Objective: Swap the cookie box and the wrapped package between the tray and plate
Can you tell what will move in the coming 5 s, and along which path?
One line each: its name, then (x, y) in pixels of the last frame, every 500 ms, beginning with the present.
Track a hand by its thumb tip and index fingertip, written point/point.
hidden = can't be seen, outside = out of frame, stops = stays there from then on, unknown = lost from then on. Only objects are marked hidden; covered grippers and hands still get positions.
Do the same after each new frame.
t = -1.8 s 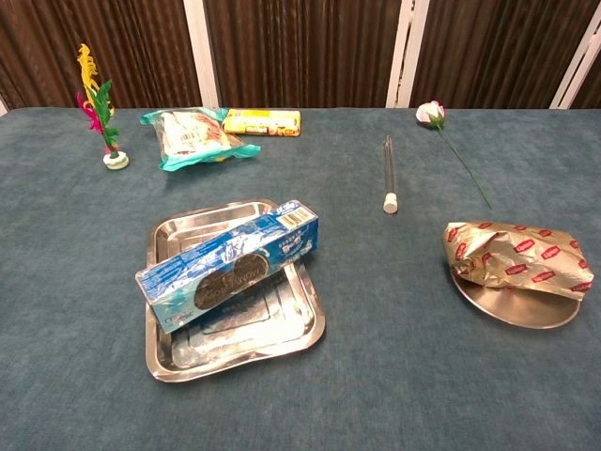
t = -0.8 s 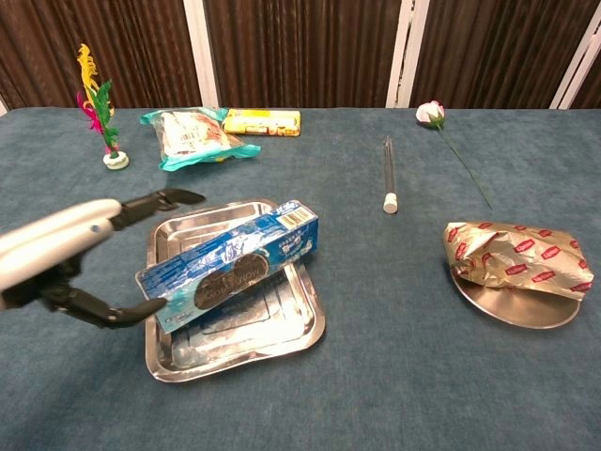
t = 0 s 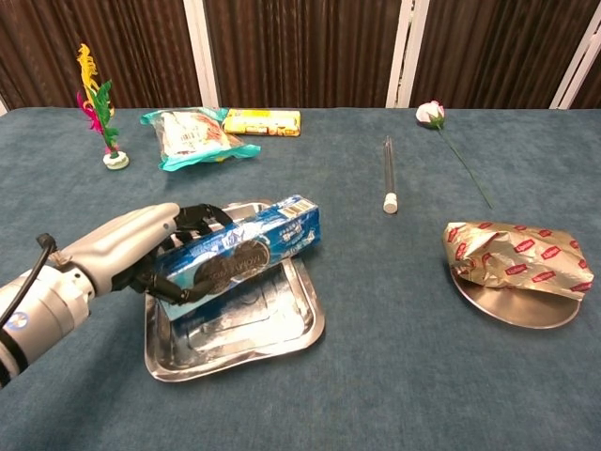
blue cookie box: (235, 256) (309, 200) (368, 176) (390, 210) stops
gold Lipton wrapped package: (517, 258) (517, 258) (517, 258) (517, 258) (517, 258) (517, 258) (524, 251) (500, 275) (447, 331) (437, 341) (438, 341)
left robot hand: (212, 285)/(232, 225) (295, 225)/(305, 174) (360, 192)/(366, 154) (351, 219)/(387, 147) (297, 209)/(329, 134) (95, 216)/(132, 132) (15, 215)/(50, 126) outside outside outside outside
right robot hand: outside outside outside outside outside (533, 296)/(495, 219) (531, 278)/(509, 216) (501, 296)/(486, 243) (478, 361)/(415, 245) (464, 242)/(424, 135) (399, 227)/(377, 156)

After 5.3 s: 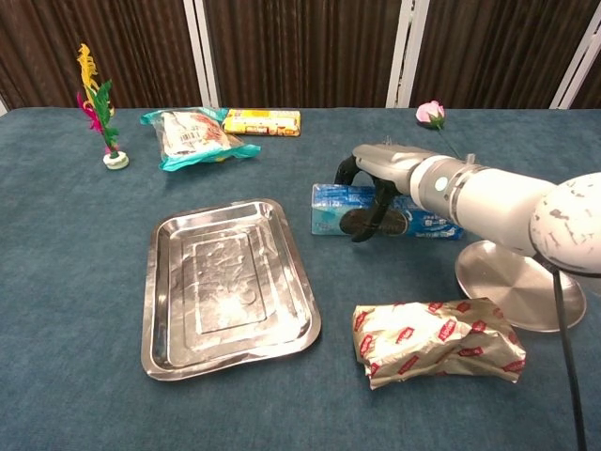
blue cookie box: (390, 211) (389, 196) (489, 142) (533, 250) (526, 264) stops
gold Lipton wrapped package: (438, 341) (438, 341) (438, 341) (438, 341) (438, 341) (438, 341) (438, 341) (438, 341) (448, 316) (373, 285) (236, 260)
left robot hand: outside outside outside outside outside (92, 295)/(161, 177) (312, 365)/(383, 248) (413, 388)/(465, 285) (437, 338)/(456, 276) (363, 291)/(377, 235) (227, 269)/(260, 189)
right robot hand: (353, 240)/(337, 191) (339, 209)/(337, 167) (421, 168)/(405, 111) (489, 271)/(470, 220) (527, 253)/(482, 165) (599, 202)/(568, 108) outside outside outside outside outside

